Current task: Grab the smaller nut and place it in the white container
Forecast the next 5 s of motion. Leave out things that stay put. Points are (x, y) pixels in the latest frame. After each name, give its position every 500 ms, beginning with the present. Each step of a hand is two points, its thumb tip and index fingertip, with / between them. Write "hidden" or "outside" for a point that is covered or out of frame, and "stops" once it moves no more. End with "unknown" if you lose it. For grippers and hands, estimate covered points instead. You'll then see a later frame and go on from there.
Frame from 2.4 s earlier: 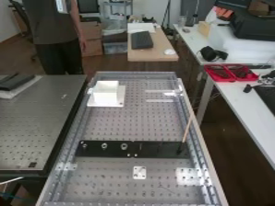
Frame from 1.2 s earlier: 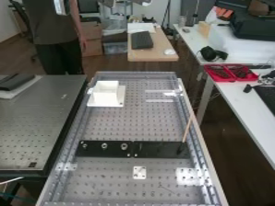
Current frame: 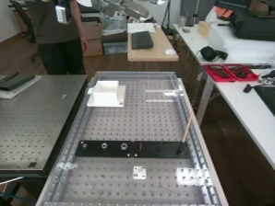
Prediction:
five-fingered robot hand: (147, 16)/(162, 2) (140, 31)/(157, 15) (133, 49)/(150, 33) (122, 73)/(139, 58) (110, 98)/(127, 82) (106, 119)/(122, 103) (107, 133)/(122, 118) (108, 143)/(120, 128) (108, 150)/(118, 134) (107, 152)/(117, 136) (109, 153)/(116, 139)
human hand, bare on the right: (83, 47)/(85, 51) (82, 47)/(84, 51) (81, 47)/(83, 51) outside outside (56, 50)/(61, 54) (59, 54)/(64, 57) (60, 54)/(66, 58) (60, 54)/(66, 57) (59, 54)/(65, 56) (59, 54)/(64, 56)
human hand, gloved on the left: outside outside outside outside (25, 17)/(34, 12) (28, 29)/(36, 23) (30, 40)/(37, 32) (30, 48)/(38, 39) (30, 54)/(40, 46) (30, 57)/(38, 50) (30, 59)/(40, 50)

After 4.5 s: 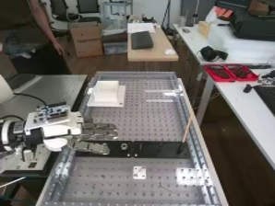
five-fingered robot hand: (107, 152)/(117, 136) (109, 153)/(116, 139) (108, 155)/(116, 141) (108, 157)/(116, 143) (108, 158)/(117, 145) (109, 159)/(118, 146) (110, 159)/(118, 145) stops

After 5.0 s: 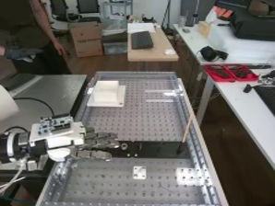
five-fingered robot hand: (110, 157)/(119, 145) (112, 153)/(119, 140) (117, 122)/(123, 110) (127, 94)/(131, 84) (132, 74)/(134, 66) (131, 70)/(134, 63) (132, 74)/(134, 68) (132, 77)/(135, 71) (132, 80)/(135, 72) (148, 72)/(155, 61) (160, 66)/(172, 53)
human hand, bare on the right: (59, 54)/(65, 56) (60, 54)/(65, 56) (61, 53)/(66, 56) outside outside (67, 49)/(71, 53) (68, 49)/(72, 52) (69, 49)/(73, 52) (70, 48)/(74, 52) outside outside
human hand, gloved on the left: (32, 61)/(43, 51) (32, 57)/(41, 47) (38, 43)/(44, 32) outside outside outside outside outside outside outside outside

